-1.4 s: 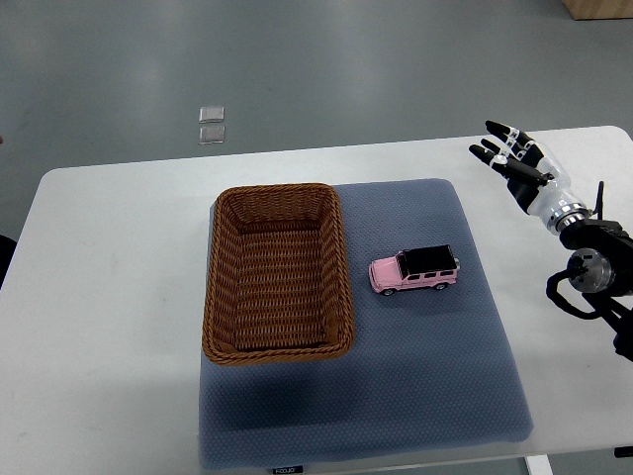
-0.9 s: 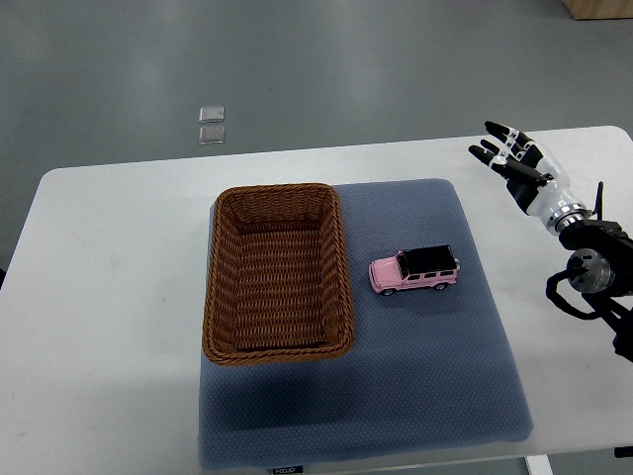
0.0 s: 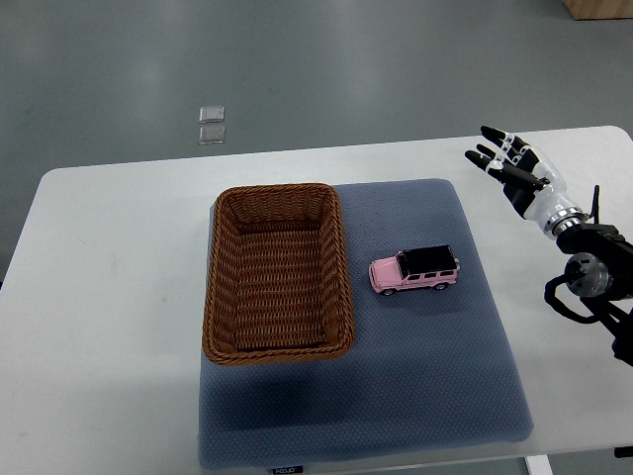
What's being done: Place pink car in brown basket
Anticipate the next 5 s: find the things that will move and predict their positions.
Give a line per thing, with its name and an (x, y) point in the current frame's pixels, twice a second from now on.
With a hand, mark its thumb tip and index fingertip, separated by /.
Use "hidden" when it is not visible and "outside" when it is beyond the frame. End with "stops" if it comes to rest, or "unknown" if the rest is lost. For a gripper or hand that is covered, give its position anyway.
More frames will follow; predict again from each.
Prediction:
pink toy car: (414, 270) (414, 270) (414, 270) (414, 270) (414, 270) (414, 270) (416, 270) (422, 270) (411, 241) (386, 191) (288, 234)
white and black robot hand: (467, 154)/(482, 129) (456, 160)/(468, 129) (445, 165)/(455, 130) (431, 182)/(433, 140) (420, 217)/(404, 169) (437, 261)/(404, 224) (437, 287)/(403, 250) (433, 288)/(406, 256) (419, 257)/(396, 226) (394, 208)/(375, 172) (302, 245)/(270, 216)

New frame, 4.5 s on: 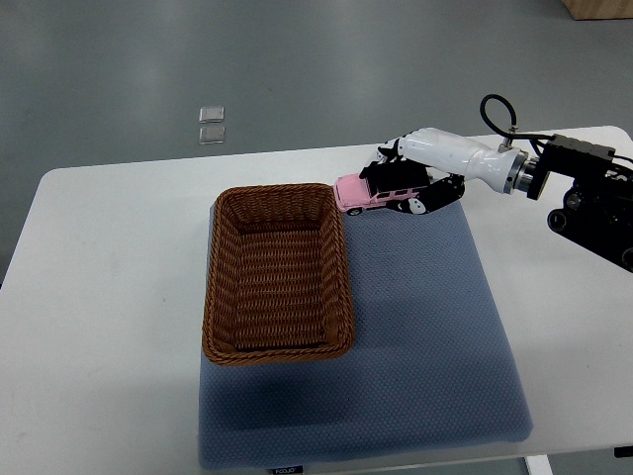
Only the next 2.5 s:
pink toy car: (381, 188) (282, 237) (273, 266) (274, 252) stops
white and black robot hand: (389, 205)/(370, 168) (297, 248)/(264, 219) (286, 278)/(252, 253) (300, 263)/(258, 225) (333, 135)/(328, 83) (407, 144)/(416, 110)

